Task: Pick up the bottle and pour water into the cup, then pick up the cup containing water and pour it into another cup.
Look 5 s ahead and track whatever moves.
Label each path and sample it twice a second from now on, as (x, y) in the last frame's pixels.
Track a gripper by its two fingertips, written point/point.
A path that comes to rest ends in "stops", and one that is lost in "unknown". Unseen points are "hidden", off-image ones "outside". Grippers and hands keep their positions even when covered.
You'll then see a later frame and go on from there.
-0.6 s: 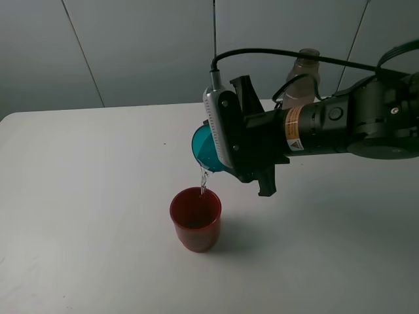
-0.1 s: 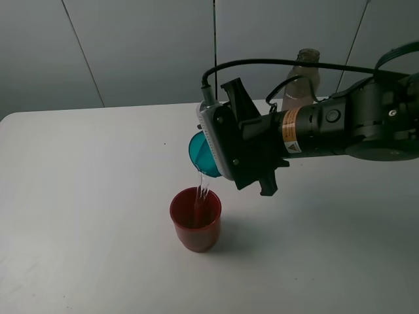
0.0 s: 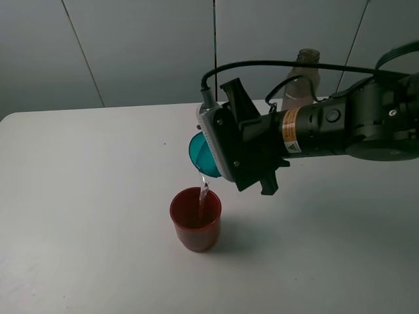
teal translucent cup: (215, 149) (210, 146) (206, 144) (201, 144) (196, 148) (198, 154) (199, 159) (200, 135) (206, 77) (234, 95) (242, 103)
black robot gripper: (223, 169)/(201, 124) (217, 166)/(195, 122) (214, 163)/(190, 121) (212, 161)/(181, 124) (208, 159)/(172, 130) (213, 158)/(172, 139) (216, 157)/(172, 145) (206, 138)/(183, 125) (186, 97)/(211, 75) (212, 109)/(244, 93) (220, 112)/(251, 99)

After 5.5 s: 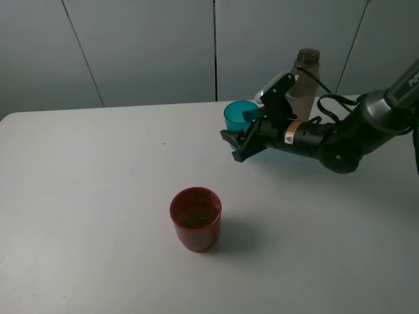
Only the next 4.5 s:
teal translucent cup: (241, 126) (243, 136) (247, 141) stops
black robot gripper: (221, 133)/(245, 115) (224, 143)/(247, 125) (219, 134)/(250, 108) (226, 86)/(265, 62) (286, 83)/(326, 62) (357, 92)/(395, 73) outside outside outside outside

